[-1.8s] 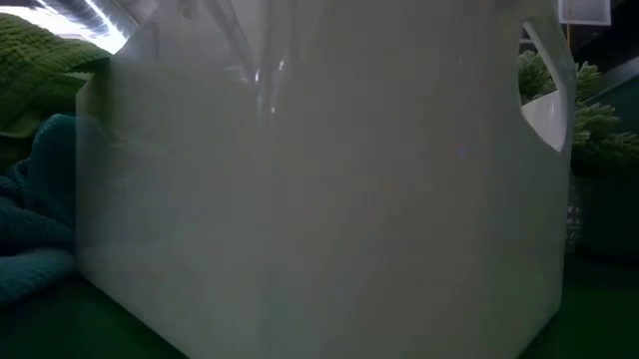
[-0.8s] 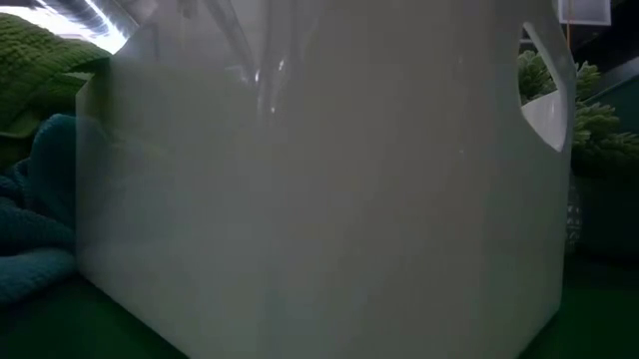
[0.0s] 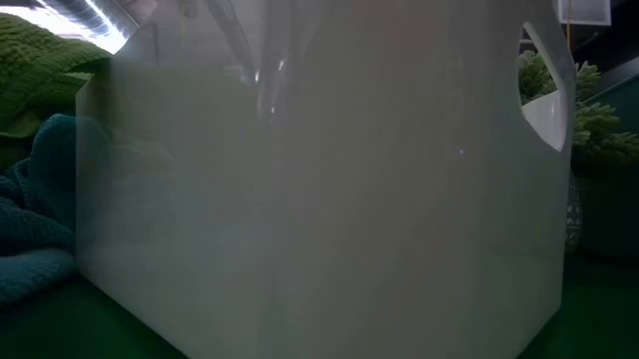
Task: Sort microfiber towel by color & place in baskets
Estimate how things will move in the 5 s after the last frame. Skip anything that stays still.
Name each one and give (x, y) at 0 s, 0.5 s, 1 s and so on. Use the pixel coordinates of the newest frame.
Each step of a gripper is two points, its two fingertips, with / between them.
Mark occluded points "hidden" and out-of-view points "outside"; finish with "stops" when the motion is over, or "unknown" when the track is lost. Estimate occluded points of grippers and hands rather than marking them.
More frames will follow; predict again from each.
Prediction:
green microfiber towel: hidden hidden hidden hidden hidden hidden hidden hidden (589, 25) (597, 27) (620, 14)

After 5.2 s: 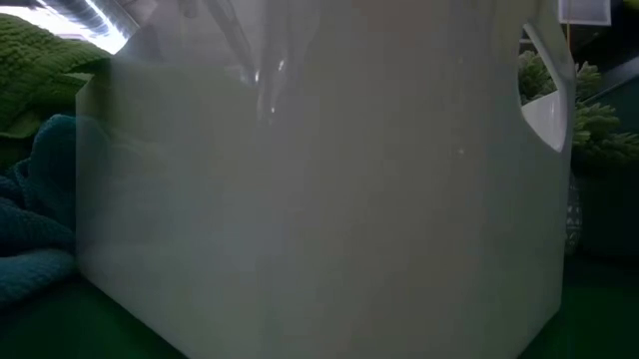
green microfiber towel: (632, 4) (617, 70) hidden hidden hidden hidden hidden hidden hidden hidden hidden
left gripper: outside outside outside outside (22, 52)/(66, 56) (10, 54)/(63, 59) (18, 63)/(77, 68) (28, 68)/(75, 71) (39, 72)/(69, 74) (45, 73)/(64, 73) (45, 70)/(62, 70)

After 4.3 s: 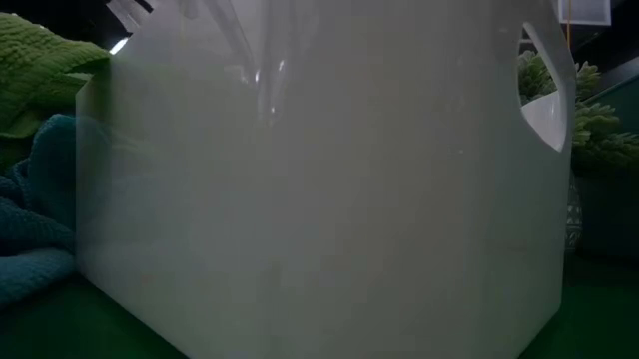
green microfiber towel: hidden hidden hidden hidden hidden (85, 30) (93, 26) (102, 22) (106, 19) (109, 18) (113, 18)
left gripper: (45, 75)/(65, 75) (45, 71)/(63, 71) (45, 68)/(61, 68) (42, 61)/(57, 61) (30, 45)/(45, 45) outside outside outside outside outside outside

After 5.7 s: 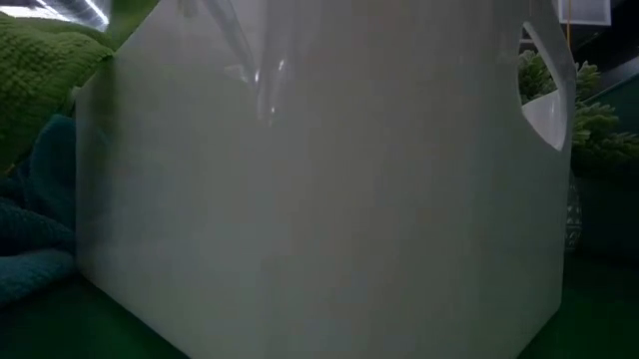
green microfiber towel: (132, 16) hidden hidden hidden hidden hidden hidden (609, 43) (615, 76) hidden hidden

